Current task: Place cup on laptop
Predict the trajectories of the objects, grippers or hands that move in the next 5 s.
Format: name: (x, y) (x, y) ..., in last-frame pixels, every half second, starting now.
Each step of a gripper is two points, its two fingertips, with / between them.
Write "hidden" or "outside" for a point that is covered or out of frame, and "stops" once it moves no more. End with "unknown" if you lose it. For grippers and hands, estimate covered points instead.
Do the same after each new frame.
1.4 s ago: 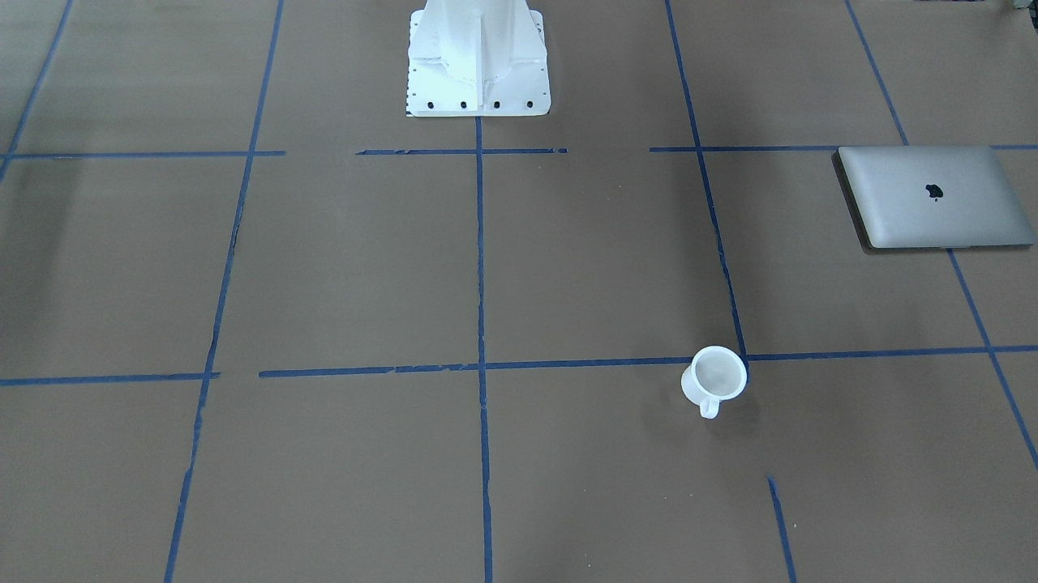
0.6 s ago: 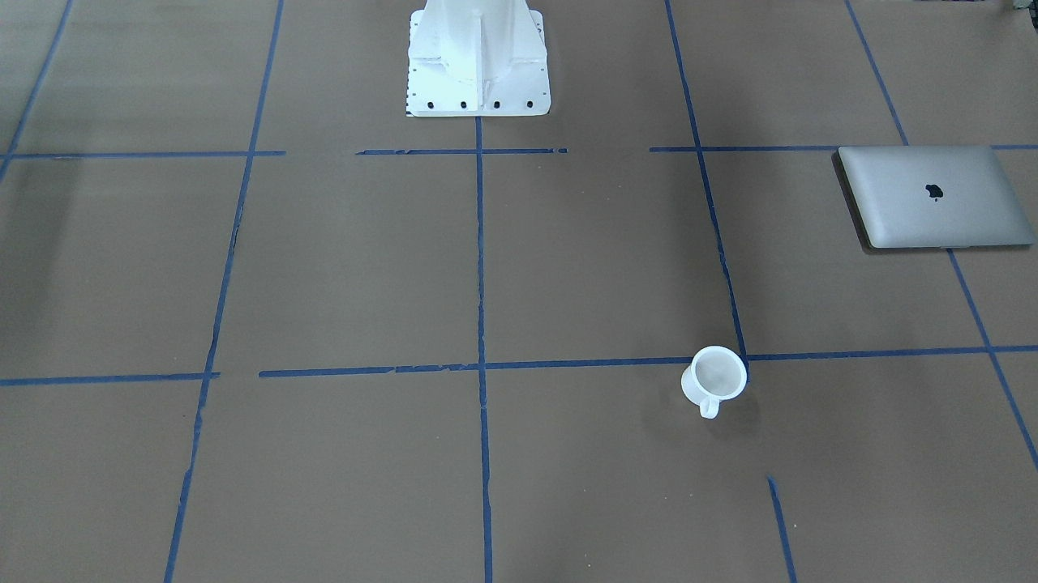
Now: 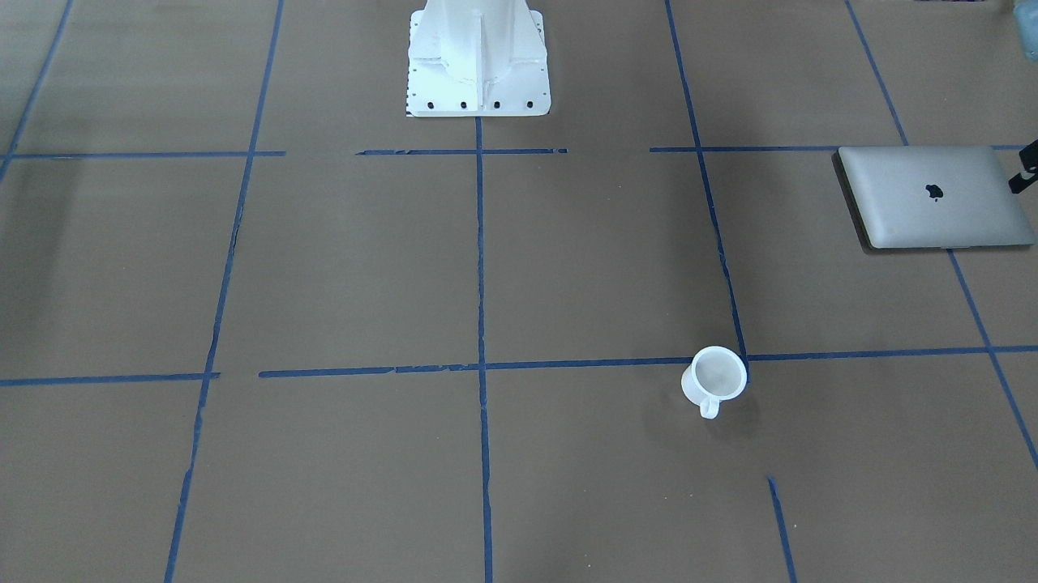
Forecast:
white cup: (714, 379) (714, 379) (714, 379) (714, 379) (714, 379) (742, 354) (801, 302) (861, 249) (916, 201) (943, 179) (947, 178)
robot's left gripper: outside/(1014, 190) (938, 270)/(878, 259) (799, 359)/(735, 350) (735, 413)/(674, 404) (724, 416)/(668, 409) (707, 414)/(686, 411) (750, 385)/(739, 383) (850, 293)/(840, 291) (932, 229)/(923, 229) (951, 215)/(943, 215) (954, 214)/(946, 215)

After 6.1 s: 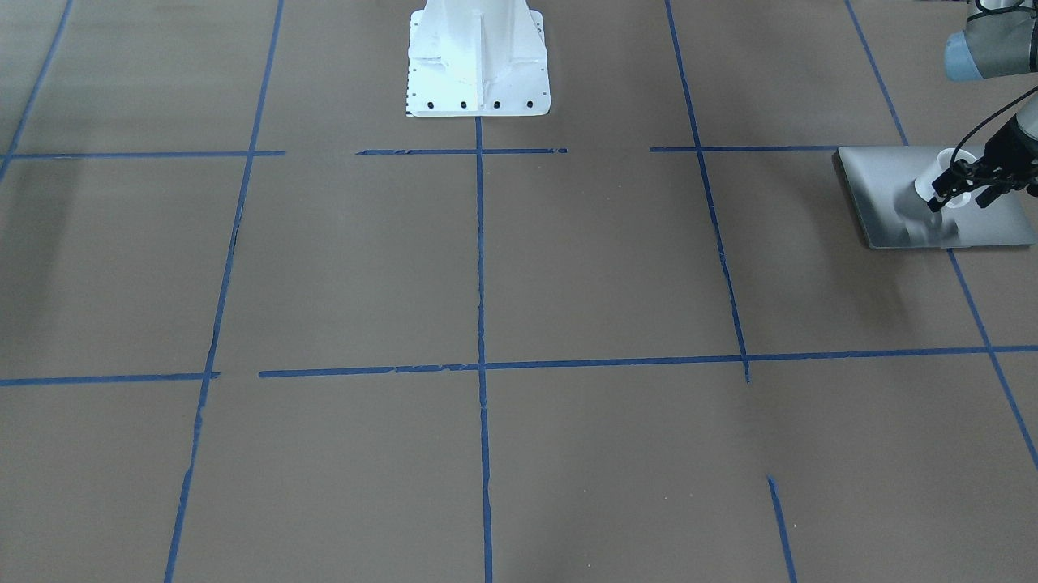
robot's left gripper: (976, 206)/(932, 209) (995, 195)/(948, 194) outside/(1025, 164) outside outside outside stops

